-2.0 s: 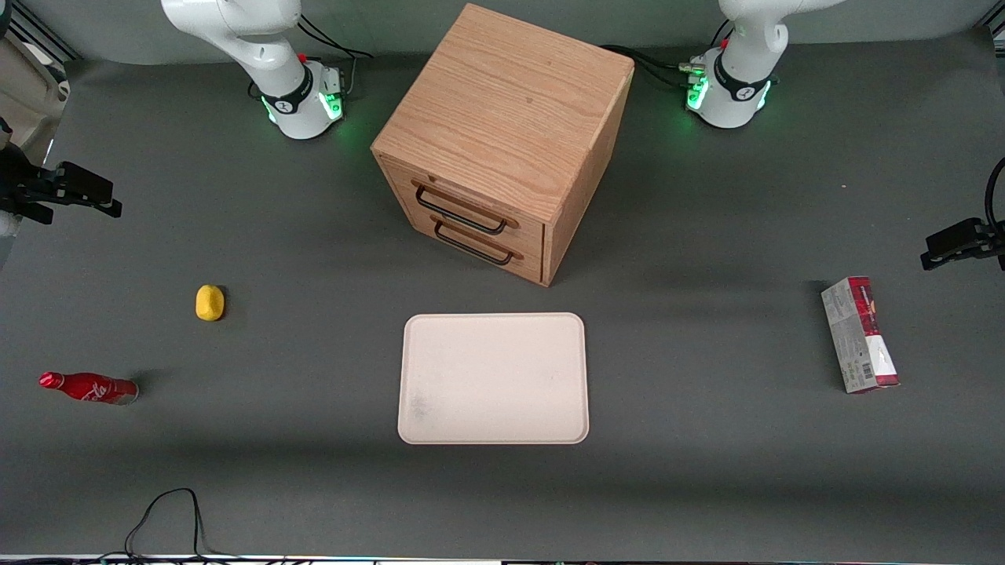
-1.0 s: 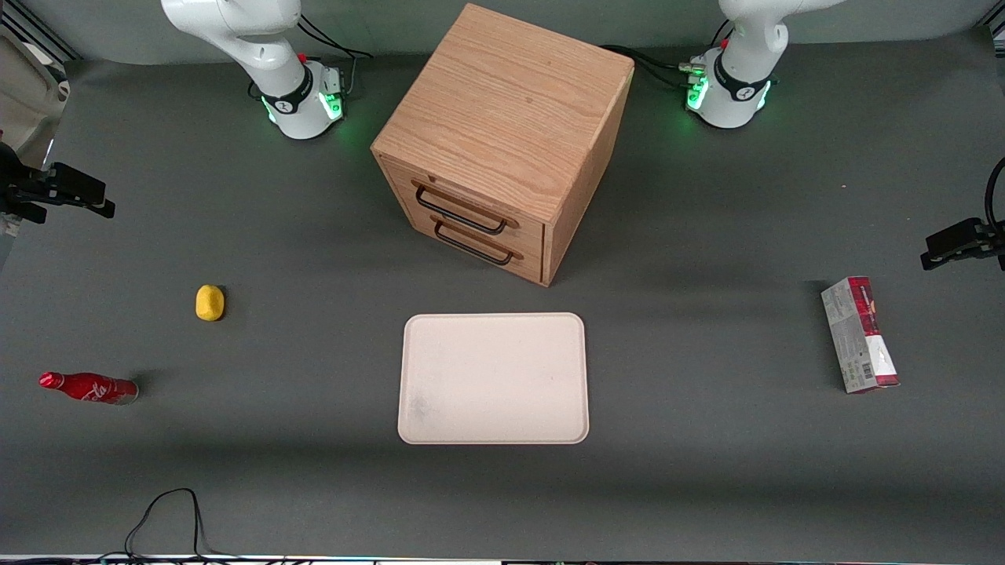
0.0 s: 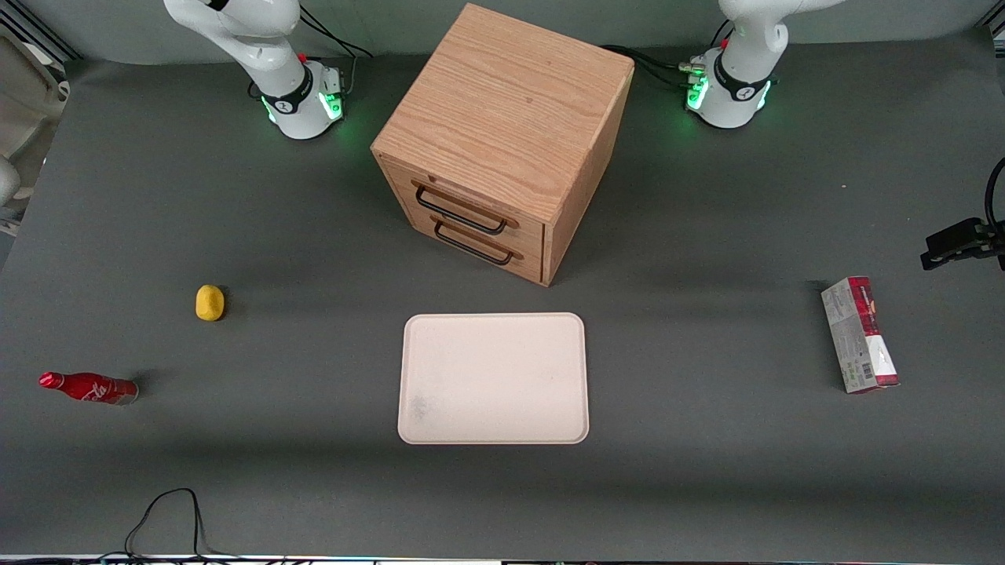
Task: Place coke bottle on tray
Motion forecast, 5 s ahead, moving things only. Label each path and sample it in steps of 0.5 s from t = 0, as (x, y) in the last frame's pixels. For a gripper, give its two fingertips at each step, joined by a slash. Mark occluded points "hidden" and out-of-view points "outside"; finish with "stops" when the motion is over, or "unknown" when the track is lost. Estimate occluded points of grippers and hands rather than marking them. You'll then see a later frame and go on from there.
red coke bottle: (93, 388) (93, 388) (93, 388) (93, 388) (93, 388) (93, 388) (70, 376) (41, 360) (11, 345) (2, 330) (28, 330)
gripper: outside outside outside outside/(34, 364) (19, 386)/(68, 378) (38, 389)/(85, 382) (53, 388)/(80, 384) (57, 384)/(73, 381) outside outside outside

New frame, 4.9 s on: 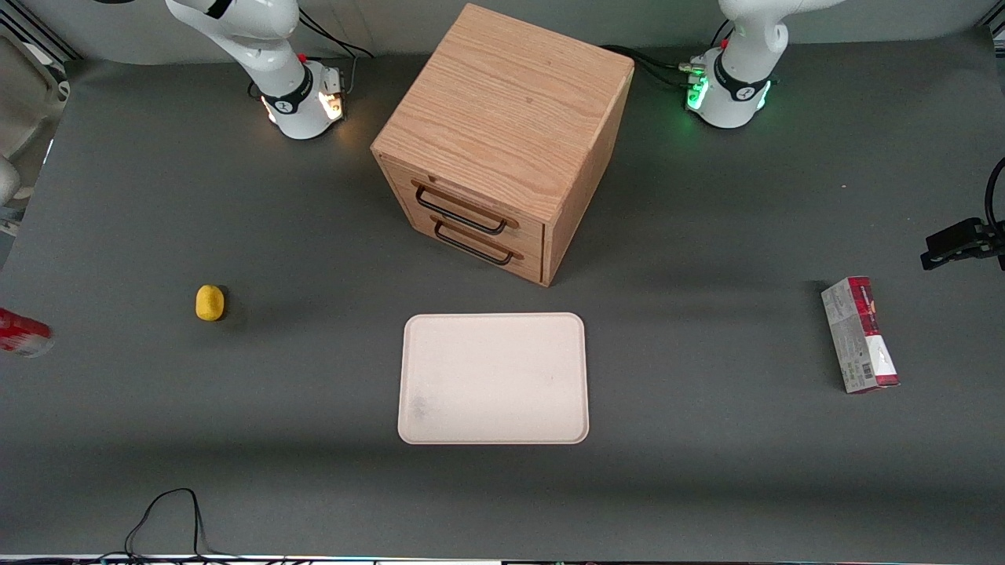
red coke bottle: (6, 330) (181, 328) (330, 312) (401, 340) (414, 378) (418, 393) stops
gripper: outside (150, 313)/(174, 309) (318, 284)/(340, 283) (378, 323)/(398, 322) (398, 370)/(416, 369) (403, 387)/(420, 386) (395, 389)/(429, 388) (374, 376)/(425, 374) (321, 308)/(382, 306) (226, 260)/(293, 264) (122, 238)/(186, 243)

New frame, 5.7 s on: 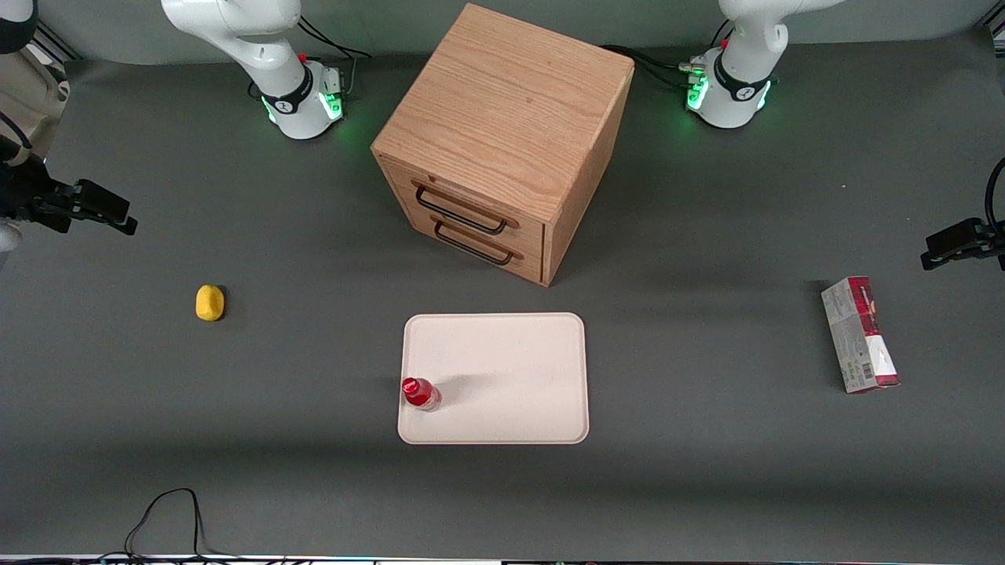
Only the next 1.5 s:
gripper: (72, 228)/(133, 230) (54, 228)/(115, 228) stops

